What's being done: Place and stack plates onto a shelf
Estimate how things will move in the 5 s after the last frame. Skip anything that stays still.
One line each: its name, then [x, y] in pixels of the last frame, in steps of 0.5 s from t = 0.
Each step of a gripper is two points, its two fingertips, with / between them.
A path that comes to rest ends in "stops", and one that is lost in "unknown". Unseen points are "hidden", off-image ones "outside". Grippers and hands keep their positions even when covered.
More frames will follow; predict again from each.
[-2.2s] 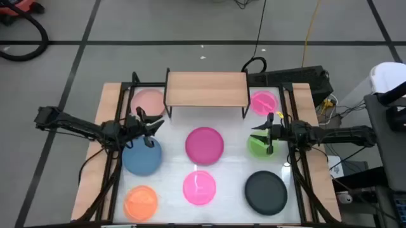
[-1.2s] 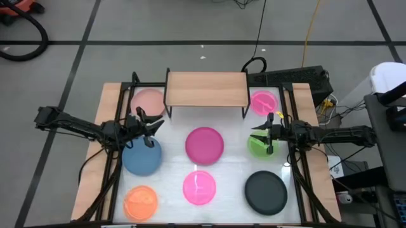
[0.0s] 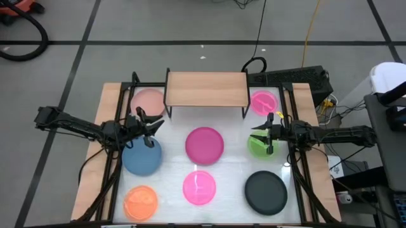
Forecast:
translucent pink plate: [264, 103] [264, 103] [264, 103] [264, 103] [264, 103] [264, 103] [264, 103] [264, 103] [264, 103] [264, 103] [268, 94]
robot's right gripper: [250, 136]/[251, 130] [250, 136]/[251, 130] [251, 135]/[251, 130] [251, 134]/[251, 128] [254, 129]/[254, 124] [258, 116]/[259, 110] [239, 119]/[240, 113] [257, 124]/[260, 120] [261, 116]/[264, 112] [263, 114]/[265, 111] [264, 112]/[264, 112]

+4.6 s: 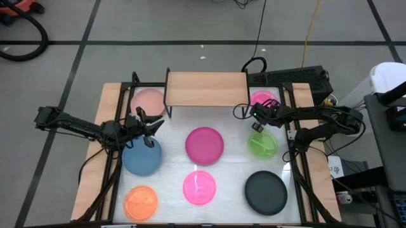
translucent pink plate: [264, 103] [269, 92] [269, 83] [249, 84] [229, 85] [226, 86] stops
robot's right gripper: [263, 114]/[265, 112] [263, 110]/[263, 110] [260, 80]/[260, 80] [229, 80]/[229, 80] [220, 94]/[220, 94] [218, 97]/[219, 93] [219, 105]/[220, 100] [219, 114]/[220, 108] stops

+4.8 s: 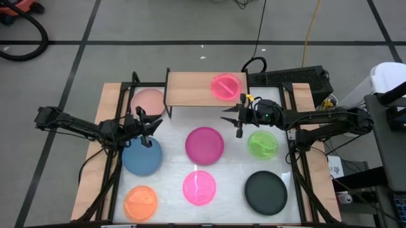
translucent pink plate: [199, 187] [199, 187] [199, 187] [199, 187] [199, 187] [199, 188] [200, 187] [207, 169] [219, 104] [229, 80] [229, 81]
robot's left gripper: [162, 116]/[163, 120] [165, 109]/[167, 115] [175, 139]/[175, 143] [185, 158]/[186, 164] [187, 168]/[188, 176] [191, 173]/[193, 181] [193, 174]/[193, 175] [204, 154]/[204, 154] [206, 82]/[206, 82] [216, 72]/[216, 72] [215, 73]/[216, 73]
robot's right gripper: [220, 116]/[221, 111] [220, 116]/[221, 111] [220, 116]/[221, 111] [220, 116]/[221, 111] [220, 116]/[221, 111] [220, 117]/[220, 112] [228, 124]/[228, 118] [252, 129]/[251, 123] [253, 129]/[252, 123] [250, 127]/[249, 120] [249, 128]/[248, 121]

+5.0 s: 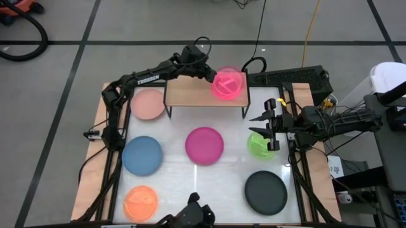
translucent green plate: [263, 144] [263, 144] [263, 144] [263, 144] [263, 144] [263, 144] [263, 144] [262, 143] [257, 138] [246, 132] [234, 94]
robot's left gripper: [215, 73]/[216, 73] [214, 73]/[217, 74] [209, 64]/[212, 67] [194, 92]/[196, 98] [180, 112]/[181, 117] [181, 116]/[181, 121] [181, 122]/[181, 128] stops
robot's right gripper: [249, 128]/[248, 121] [249, 128]/[248, 121] [248, 129]/[247, 122] [247, 130]/[246, 124] [228, 138]/[227, 133] [238, 148]/[239, 144] [248, 151]/[250, 147] [252, 150]/[254, 146] [255, 148]/[255, 148] [238, 145]/[238, 145] [229, 105]/[229, 105]

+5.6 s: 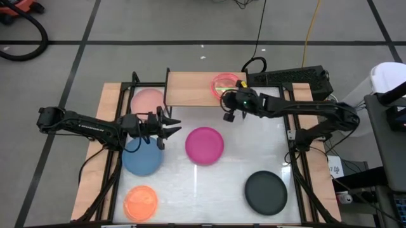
translucent orange plate: [140, 203] [140, 203] [140, 203] [140, 203] [140, 203] [140, 203] [140, 203] [140, 203] [149, 205] [189, 167] [217, 98]
robot's left gripper: [181, 122]/[182, 128] [181, 121]/[182, 126] [181, 120]/[182, 125] [184, 123]/[184, 129] [163, 153]/[162, 159] [154, 182]/[152, 187] [154, 186]/[151, 191] [153, 189]/[151, 193] [155, 190]/[155, 190] [186, 147]/[186, 147] [204, 84]/[204, 84]
robot's right gripper: [221, 97]/[221, 97] [221, 96]/[223, 93] [218, 98]/[221, 91] [220, 127]/[221, 119] [223, 144]/[222, 136] [223, 144]/[223, 136] [223, 144]/[222, 136] [223, 144]/[222, 136] [223, 144]/[223, 135] [236, 140]/[235, 131] [241, 142]/[240, 133]

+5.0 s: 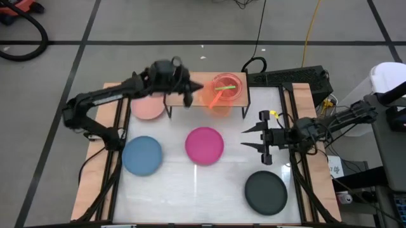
translucent orange plate: [216, 99] [227, 81] [227, 81] [226, 85] stops
large magenta plate: [204, 146] [204, 146] [204, 146] [204, 146] [204, 146] [204, 146] [207, 143] [210, 141] [202, 104] [194, 79] [188, 82]
robot's left gripper: [203, 87]/[203, 87] [216, 70]/[216, 70] [213, 69]/[214, 71] [205, 56]/[207, 61] [177, 69]/[178, 76] [175, 106]/[175, 112] [176, 114]/[176, 119] [176, 114]/[176, 119] [174, 112]/[174, 117] [169, 106]/[169, 112] [170, 107]/[170, 112]
robot's right gripper: [241, 142]/[241, 132] [242, 141]/[242, 132] [244, 141]/[243, 132] [241, 132]/[242, 124] [229, 143]/[229, 135] [217, 152]/[217, 145] [217, 162]/[216, 156] [215, 158]/[215, 158] [200, 132]/[200, 132] [194, 95]/[194, 95] [186, 99]/[186, 99]

